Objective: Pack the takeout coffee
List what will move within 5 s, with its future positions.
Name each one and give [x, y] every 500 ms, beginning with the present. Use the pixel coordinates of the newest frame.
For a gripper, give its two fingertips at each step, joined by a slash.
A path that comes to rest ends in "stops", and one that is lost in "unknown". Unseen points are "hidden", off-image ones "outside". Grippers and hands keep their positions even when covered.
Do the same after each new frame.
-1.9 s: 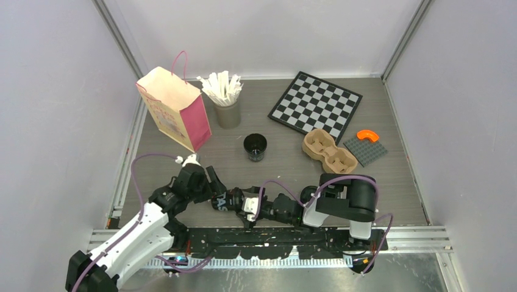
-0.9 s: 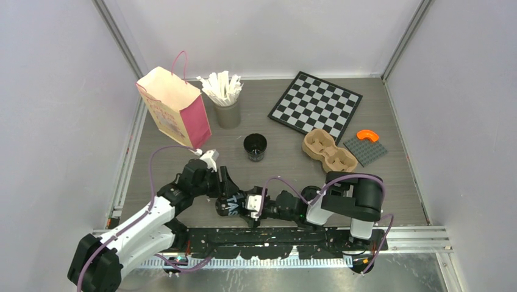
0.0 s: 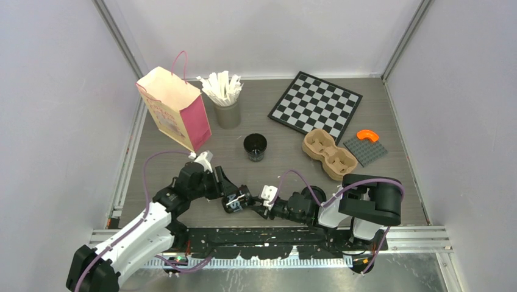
black coffee cup with lid: [238, 200] [246, 180] [285, 159] hidden hidden hidden hidden hidden hidden [291, 138] [291, 138]
robot's left gripper: [227, 189]/[236, 187] [214, 168]/[234, 168] [196, 171]/[219, 176] [190, 171]/[213, 177] [188, 171]/[211, 178] [188, 171]/[211, 178] [188, 171]/[211, 178] [187, 171]/[210, 177] [187, 171]/[211, 176] [198, 170]/[220, 172] [232, 144]/[241, 144]
robot's right gripper: [248, 204]/[251, 197] [253, 190]/[256, 183] [289, 169]/[295, 163] [306, 156]/[308, 149] [298, 141]/[299, 134] [290, 139]/[290, 132] [290, 139]/[290, 132] [292, 145]/[291, 132] [289, 149]/[292, 132] [281, 150]/[294, 141] [291, 161]/[305, 158]

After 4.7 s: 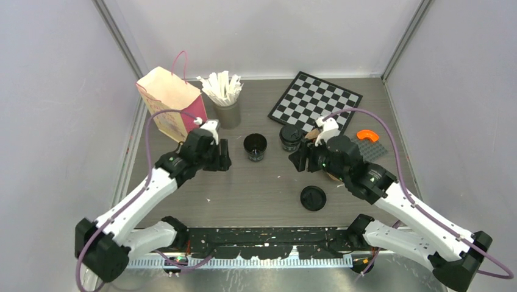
open black cup: [255, 147] [255, 147] [255, 147] [253, 150] [244, 172] [241, 178] [239, 181] [240, 181] stops
open black cup: [255, 148] [255, 148] [255, 147] [253, 151] [244, 174] [242, 179] [240, 183] [241, 182] stops
robot's left gripper: [215, 161]/[230, 162] [239, 139]/[245, 139] [243, 139]/[245, 139] [243, 141]/[243, 141] [231, 169]/[232, 169] [229, 173]/[233, 173] [227, 172]/[232, 172] [229, 174]/[229, 174] [229, 175]/[230, 175] stops
robot's right gripper: [290, 156]/[303, 152] [292, 164]/[305, 161] [291, 166]/[305, 163] [285, 169]/[301, 166] [268, 171]/[280, 173] [259, 177]/[270, 180] [256, 178]/[268, 181] stops

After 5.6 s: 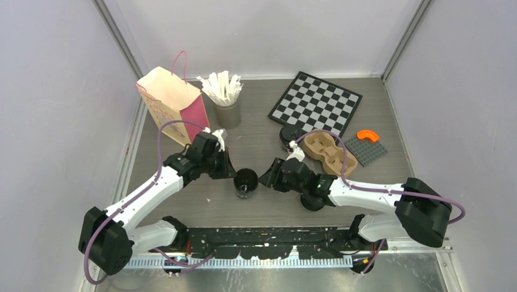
open black cup: [246, 182] [250, 186] [254, 185] [256, 180] [255, 171] [250, 163] [237, 156] [230, 172] [232, 189] [239, 196] [247, 196]
open black cup: [246, 184] [250, 187] [255, 187] [257, 186] [256, 185] [255, 185] [255, 186] [255, 173] [258, 147] [260, 134] [260, 134]
robot's left gripper: [235, 174]/[236, 174] [239, 177]/[239, 177] [244, 173]/[244, 173] [245, 170]/[246, 170] [244, 168]/[244, 168] [241, 153]/[242, 153] [223, 149]/[224, 149] [215, 165]/[215, 165] [222, 184]/[222, 185] [225, 185]/[226, 185] [234, 185]/[234, 185]
robot's right gripper: [259, 180]/[267, 182] [263, 179]/[271, 181] [265, 178]/[273, 180] [274, 174]/[283, 176] [273, 175]/[282, 177] [269, 179]/[278, 180] [264, 180]/[272, 181] [264, 176]/[265, 176] [272, 138]/[273, 138] [272, 131]/[272, 131] [269, 128]/[276, 129]

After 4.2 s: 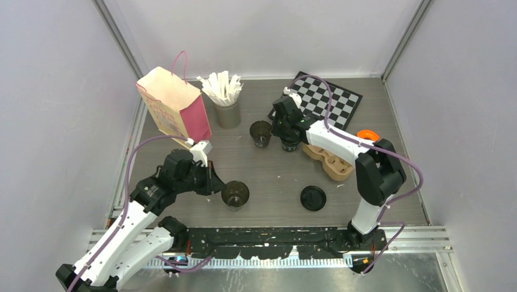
open black cup: [235, 195] [243, 196] [251, 197] [258, 198] stops
robot's left gripper: [224, 185]/[225, 185] [229, 185]/[230, 185] [237, 183]/[238, 183] [235, 184]/[244, 184] [219, 166]/[238, 173] [211, 176]/[230, 186] [208, 175]/[228, 185] stops
robot's right gripper: [272, 131]/[272, 131] [271, 130]/[273, 131] [270, 126]/[280, 128] [291, 165]/[301, 166] [295, 193]/[302, 192] [298, 191]/[303, 191] [301, 193]/[305, 193] [303, 194]/[303, 194] [306, 191]/[306, 191] [302, 194]/[307, 194] [302, 195]/[302, 195]

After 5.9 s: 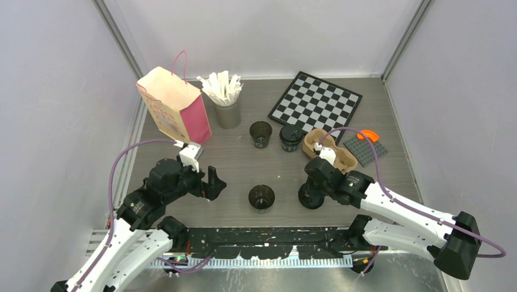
black plastic lid: [311, 196] [309, 196] [309, 196] [309, 196] [309, 196] [309, 195] [309, 195] [309, 195] [309, 195] [309, 195] [297, 190]
robot's right gripper: [305, 189]/[305, 189] [300, 194]/[306, 194] [295, 192]/[301, 192] [295, 193]/[299, 192] [297, 192]/[297, 192] [300, 191]/[300, 191] [299, 186]/[303, 185] [297, 193]/[302, 192] stops

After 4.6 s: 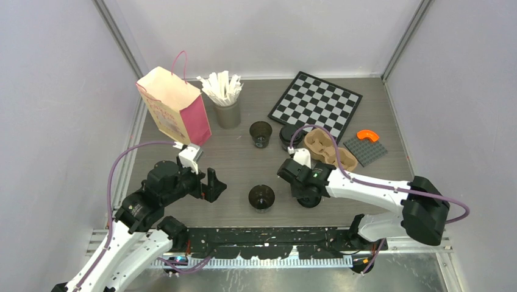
black plastic lid: [309, 195] [293, 188] [265, 179] [258, 176] [259, 173] [261, 169] [259, 169] [258, 169] [258, 169] [257, 172] [254, 177]
robot's left gripper: [205, 175]/[226, 184] [208, 176]/[228, 186] [233, 163]/[244, 176] [239, 161]/[247, 181] [246, 160]/[253, 181] [249, 159]/[257, 179] [252, 159]/[258, 181] [253, 157]/[259, 179] [253, 159]/[258, 179] [253, 162]/[259, 180] [243, 167]/[253, 182]
robot's right gripper: [298, 192]/[298, 192] [289, 188]/[289, 188] [262, 177]/[262, 177] [263, 172]/[263, 172] [261, 170]/[261, 170] [263, 165]/[263, 165] [261, 165]/[261, 165] [261, 166]/[261, 166] [260, 166]/[260, 166] [262, 167]/[264, 167] [281, 168]/[294, 171]

